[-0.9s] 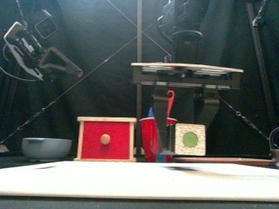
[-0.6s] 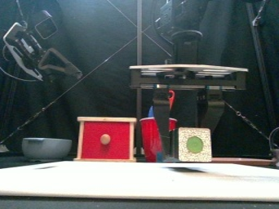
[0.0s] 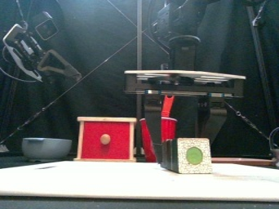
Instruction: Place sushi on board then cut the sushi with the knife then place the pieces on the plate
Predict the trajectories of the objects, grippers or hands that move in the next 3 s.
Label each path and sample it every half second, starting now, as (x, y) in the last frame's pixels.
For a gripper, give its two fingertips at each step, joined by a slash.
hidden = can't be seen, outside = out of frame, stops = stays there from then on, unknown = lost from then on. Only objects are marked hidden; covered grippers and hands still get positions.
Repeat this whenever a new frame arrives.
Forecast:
robot's left gripper: (69, 72)/(69, 72) (69, 73)/(69, 73) (68, 74)/(68, 74) (68, 75)/(67, 75) (68, 76)/(68, 76) (67, 79)/(67, 79) (64, 82)/(64, 82)
robot's right gripper: (151, 144)/(193, 148) (157, 108)/(193, 114) (159, 63)/(178, 74) (161, 69)/(171, 78) (156, 76)/(162, 88) (153, 93)/(157, 103) (158, 105)/(162, 115)

